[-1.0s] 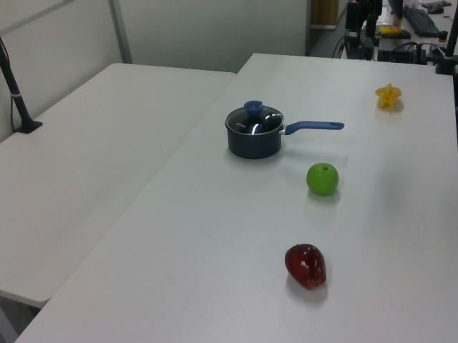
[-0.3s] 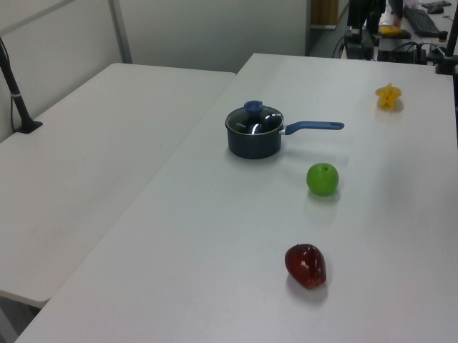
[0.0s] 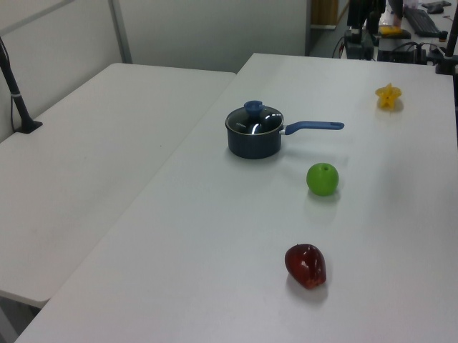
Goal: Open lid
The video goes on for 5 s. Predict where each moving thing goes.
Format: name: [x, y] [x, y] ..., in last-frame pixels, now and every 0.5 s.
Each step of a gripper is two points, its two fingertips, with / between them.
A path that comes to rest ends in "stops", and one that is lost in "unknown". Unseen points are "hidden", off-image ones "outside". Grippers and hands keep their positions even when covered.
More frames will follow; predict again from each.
gripper: [372, 34]/[356, 44] [366, 35]/[350, 43] [350, 40]/[332, 47] [314, 59]/[289, 61] [286, 79]/[257, 78] [270, 97]/[241, 97] [270, 96]/[241, 98] [269, 103]/[241, 105] [268, 108]/[242, 111] [263, 110]/[245, 112] [262, 106]/[244, 108]

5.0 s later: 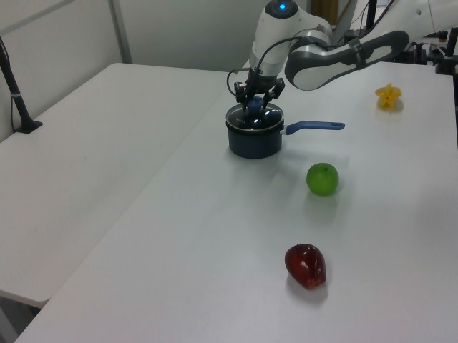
glass lid with blue knob: [255, 115] [254, 103] [265, 88] [288, 70] [304, 74] [304, 96] [300, 106] stops
gripper: [262, 106]/[244, 108] [262, 93]/[243, 94] [273, 80]/[255, 80] [297, 60]/[280, 60] [312, 68]/[295, 67] [311, 91]/[295, 91] [307, 101]/[291, 102] [308, 102]/[290, 103] [311, 94]/[286, 96] [313, 61]/[286, 61] [338, 43]/[313, 50]

